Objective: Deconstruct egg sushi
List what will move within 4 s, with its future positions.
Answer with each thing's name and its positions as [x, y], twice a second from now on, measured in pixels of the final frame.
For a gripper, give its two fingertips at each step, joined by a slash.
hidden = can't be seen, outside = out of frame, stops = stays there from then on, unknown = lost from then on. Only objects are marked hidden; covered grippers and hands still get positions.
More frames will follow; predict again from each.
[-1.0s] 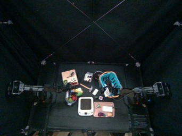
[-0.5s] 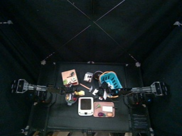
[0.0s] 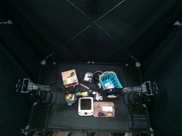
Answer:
yellow egg sushi topping: [84, 94] [84, 94] [84, 94] [84, 94] [84, 94] [85, 94] [86, 93] [87, 93] [89, 93]
robot's right gripper: [87, 96]/[88, 90] [85, 98]/[86, 91] [84, 98]/[85, 91] [83, 98]/[84, 91] [83, 96]/[84, 92] [85, 96]/[85, 91] [87, 96]/[88, 91] [88, 96]/[89, 92] [90, 96]/[91, 92]

